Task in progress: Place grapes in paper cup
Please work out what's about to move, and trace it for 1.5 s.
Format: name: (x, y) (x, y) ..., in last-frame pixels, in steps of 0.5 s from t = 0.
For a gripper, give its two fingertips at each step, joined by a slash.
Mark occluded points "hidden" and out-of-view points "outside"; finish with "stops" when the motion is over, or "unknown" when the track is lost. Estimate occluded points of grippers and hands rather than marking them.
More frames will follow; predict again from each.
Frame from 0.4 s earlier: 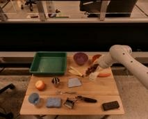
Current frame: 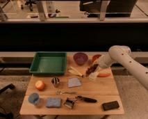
robot's right gripper: (95, 67)/(94, 66) (95, 68)/(94, 65) (96, 73)/(92, 61) (97, 74)/(92, 60)

